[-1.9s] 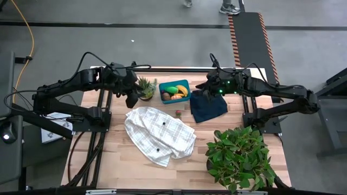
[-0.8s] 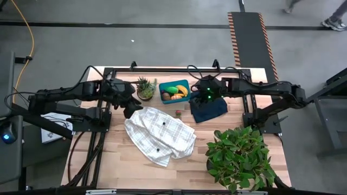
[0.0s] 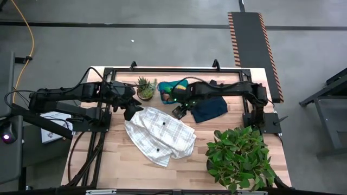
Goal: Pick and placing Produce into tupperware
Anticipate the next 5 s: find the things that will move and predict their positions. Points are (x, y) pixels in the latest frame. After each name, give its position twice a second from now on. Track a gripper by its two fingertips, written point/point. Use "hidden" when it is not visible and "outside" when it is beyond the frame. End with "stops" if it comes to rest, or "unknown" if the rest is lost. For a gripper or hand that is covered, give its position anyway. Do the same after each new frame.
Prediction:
robot's right gripper: (181, 112)/(186, 108) (177, 117)/(182, 112) (175, 117)/(181, 113) (175, 118)/(181, 115) (175, 117)/(181, 114) (177, 116)/(180, 115) (178, 116)/(179, 115) (178, 116)/(178, 116) (179, 117)/(179, 117) stops

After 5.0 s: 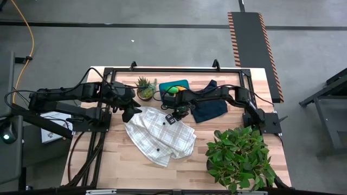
robot's right gripper: (178, 120)/(179, 119) (178, 120)/(179, 119) (179, 119)/(179, 119) (173, 114)/(173, 114) (173, 104)/(173, 104) (176, 98)/(176, 98) (178, 91)/(178, 91) (178, 88)/(178, 88) (177, 90)/(177, 90) (178, 90)/(178, 90) (179, 93)/(179, 93)

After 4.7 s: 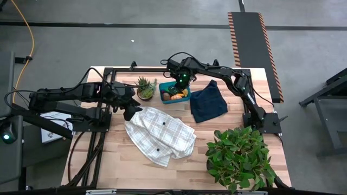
robot's left gripper: (140, 105)/(142, 110) (140, 105)/(142, 110) (140, 105)/(142, 110) (139, 107)/(140, 111) (139, 107)/(140, 111) (139, 108)/(141, 112) (139, 106)/(141, 110) (140, 102)/(140, 106) (142, 117)/(142, 121) (140, 119)/(140, 123) (141, 121)/(142, 125)
robot's right gripper: (179, 91)/(179, 91) (179, 93)/(179, 93) (178, 93)/(179, 93) (175, 91)/(177, 89) (173, 79)/(175, 77) (177, 81)/(179, 79) (181, 91)/(182, 88) (180, 105)/(181, 102) (179, 113)/(179, 110) (177, 116)/(178, 113) (169, 119)/(170, 115)

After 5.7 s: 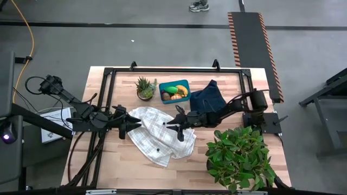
dark blueberry: (164, 123) (164, 123) (164, 123) (164, 123) (164, 123) (164, 123) (164, 123) (163, 124) (158, 122) (157, 112) hidden
robot's right gripper: (166, 127)/(166, 124) (166, 125)/(167, 122) (167, 127)/(167, 123) (165, 125)/(165, 120) (164, 125)/(164, 121) (163, 126)/(164, 122) (163, 126)/(164, 123) (163, 125)/(164, 124) (159, 123)/(159, 122) (157, 113)/(157, 112) (159, 100)/(160, 99)

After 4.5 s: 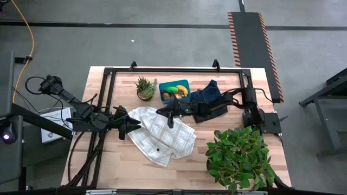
robot's right gripper: (157, 113)/(157, 112) (159, 100)/(160, 99) (167, 90)/(167, 89) (174, 85)/(175, 84) (174, 84)/(175, 83) (177, 80)/(177, 79) (178, 84)/(179, 84) (178, 85)/(179, 84) (179, 84)/(179, 83) (178, 84)/(179, 83) (175, 84)/(176, 83)

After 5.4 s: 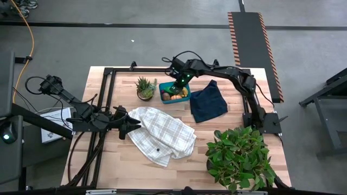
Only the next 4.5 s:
robot's left gripper: (141, 123)/(141, 127) (141, 123)/(141, 127) (141, 124)/(141, 128) (142, 126)/(142, 130) (150, 133)/(151, 138) (154, 141)/(156, 144) (159, 149)/(160, 151) (156, 148)/(158, 150) stops
robot's right gripper: (175, 89)/(176, 88) (177, 92)/(178, 91) (175, 92)/(177, 89) (170, 90)/(172, 88) (168, 93)/(169, 91) (171, 95)/(172, 92) (176, 97)/(176, 93) (178, 98)/(177, 94) (192, 97)/(191, 92) (203, 99)/(203, 96)

